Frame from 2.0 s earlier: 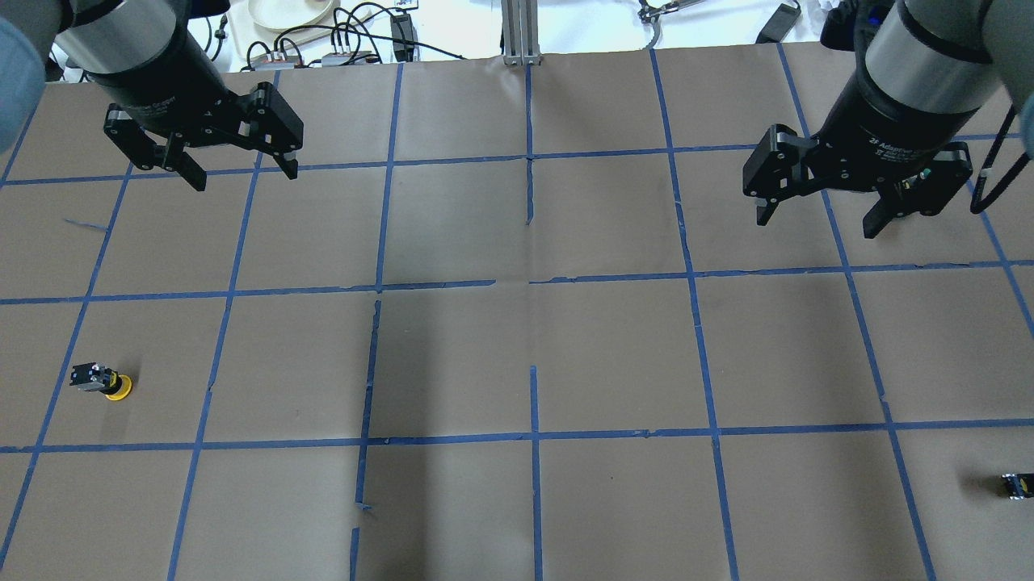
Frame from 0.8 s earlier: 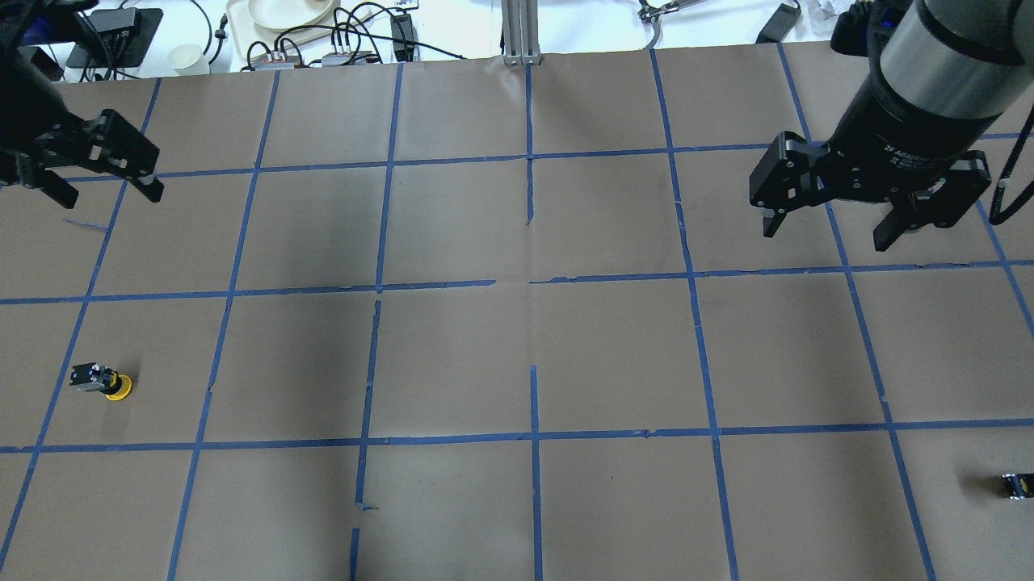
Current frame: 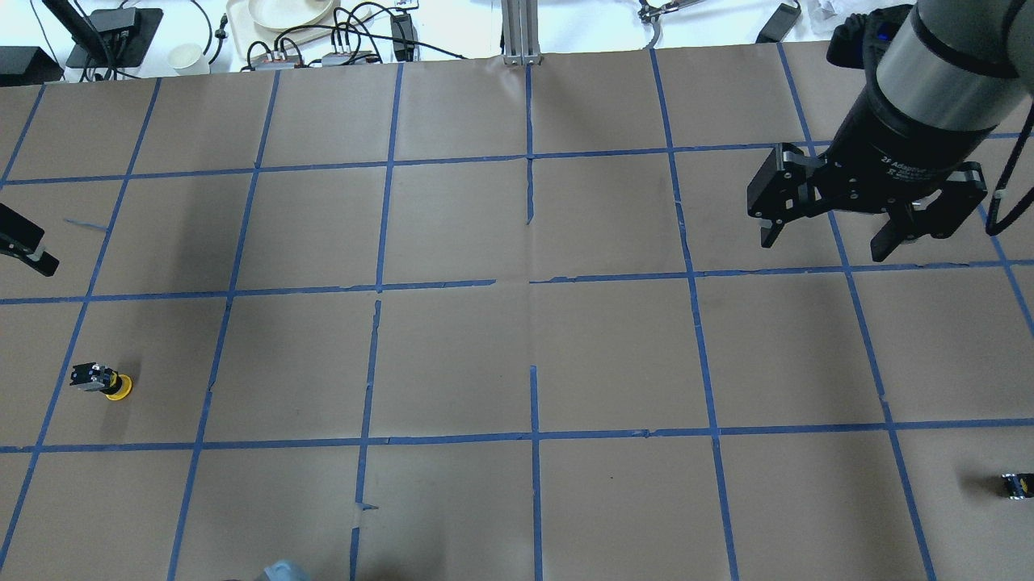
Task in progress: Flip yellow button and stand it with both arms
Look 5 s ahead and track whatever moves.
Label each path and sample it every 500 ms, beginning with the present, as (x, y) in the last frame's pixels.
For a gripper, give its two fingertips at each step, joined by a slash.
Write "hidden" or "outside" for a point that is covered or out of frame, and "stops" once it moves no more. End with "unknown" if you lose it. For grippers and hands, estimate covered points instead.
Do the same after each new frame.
yellow push button: (100, 381) (100, 381) (100, 381) (100, 381) (94, 379) (86, 376) (78, 371) (101, 312) (222, 231) (348, 148) (440, 71)
robot's left gripper: outside/(49, 270) (15, 341)/(77, 331) (49, 363)/(108, 353) (63, 369)/(121, 360) (69, 373)/(121, 365) (86, 378)/(115, 373) (57, 366)/(84, 362) (73, 305)/(96, 301) (213, 236)/(226, 223) (345, 146)/(348, 120) (434, 81)/(432, 46)
robot's right gripper: (769, 245)/(870, 259) (768, 253)/(868, 267) (768, 255)/(869, 269) (769, 256)/(870, 269) (768, 254)/(869, 268) (768, 256)/(869, 269) (766, 264)/(866, 278) (764, 267)/(864, 281) (715, 226)/(802, 271) (651, 157)/(711, 235) (592, 92)/(636, 189)

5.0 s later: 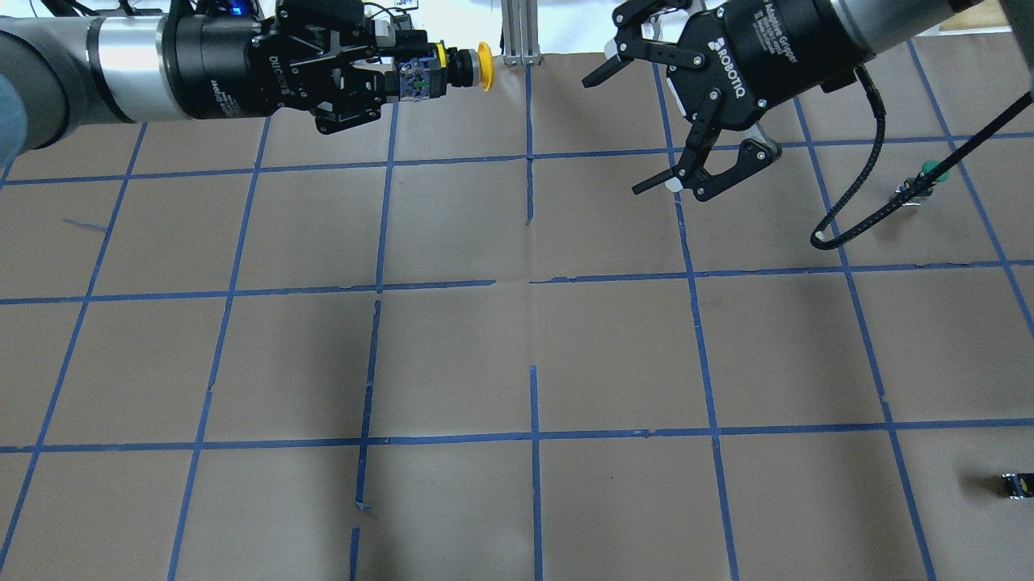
yellow push button: (443, 69) (477, 40) (481, 36) (482, 35) (483, 35) (483, 35) (483, 34) (481, 32) (529, 18) (610, 46) (699, 118)
robot's left gripper: (435, 80)/(433, 44) (469, 51)/(465, 10) (471, 49)/(466, 7) (471, 48)/(467, 6) (473, 49)/(468, 7) (474, 50)/(470, 8) (474, 50)/(470, 8) (474, 67)/outside (464, 89)/outside (411, 171)/(427, 106) (351, 214)/(383, 171)
robot's right gripper: (591, 90)/(635, 187) outside/(595, 99) outside/(568, 67) outside/(549, 82) outside/(532, 79) outside/(525, 79) (509, 12)/(516, 63) (507, 10)/(514, 61) outside/(552, 47) (647, 5)/(651, 51) (699, 108)/(715, 142)

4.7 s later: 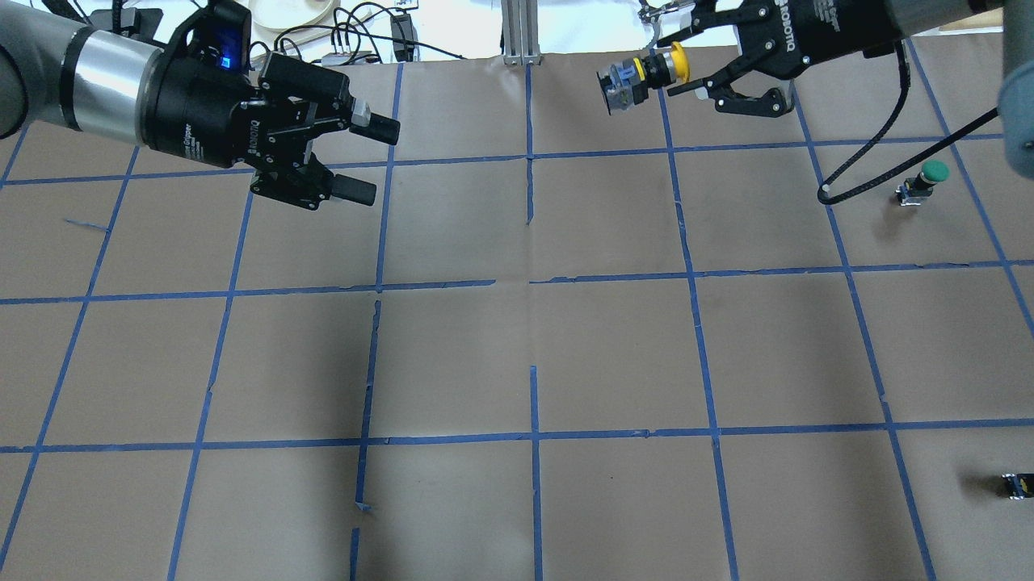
yellow push button: (641, 77) (752, 156) (860, 227) (944, 234) (1007, 243) (991, 256) (986, 276) (982, 293) (976, 305) (973, 314) (970, 320)
robot's left gripper: (379, 196)/(401, 140) (326, 221)/(366, 187) (262, 227)/(325, 208) (222, 203)/(303, 200) (221, 202)/(305, 194) (222, 189)/(306, 183) stops
robot's right gripper: (666, 55)/(675, 96) (745, 150)/(767, 175) (847, 205)/(876, 207) (967, 226)/(989, 214) (999, 242)/(1017, 224) (983, 258)/(997, 238) (983, 280)/(993, 258) (980, 303)/(986, 279) (975, 314)/(980, 289) (972, 324)/(975, 299) (972, 330)/(975, 305)

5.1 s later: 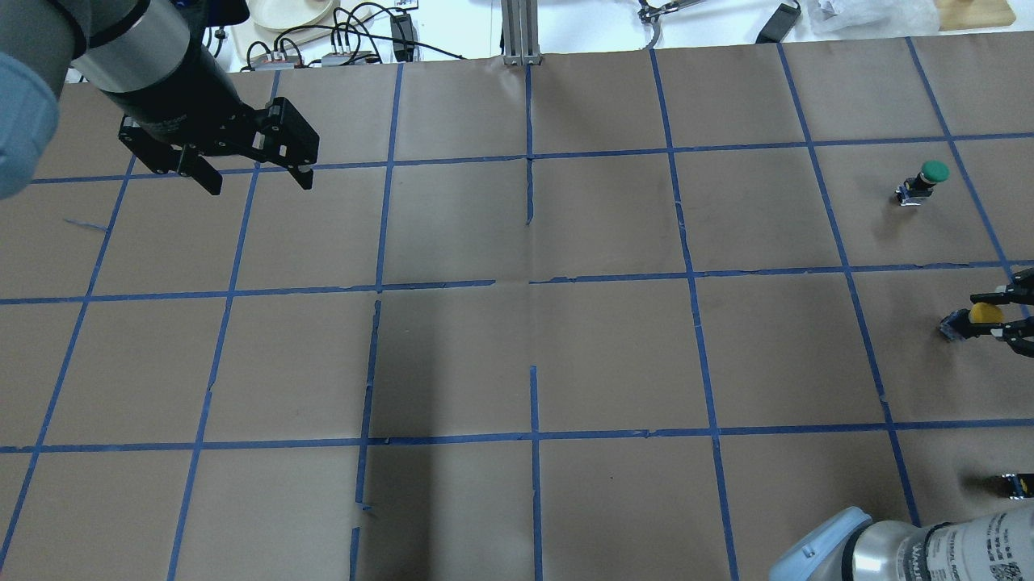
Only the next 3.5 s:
robot's right gripper: (971, 331)/(974, 306) (972, 338)/(977, 300) (997, 334)/(1007, 284) (1032, 309)/outside (1010, 273)/outside (939, 229)/(1023, 236) (820, 184)/(917, 201) (740, 221)/(835, 233)

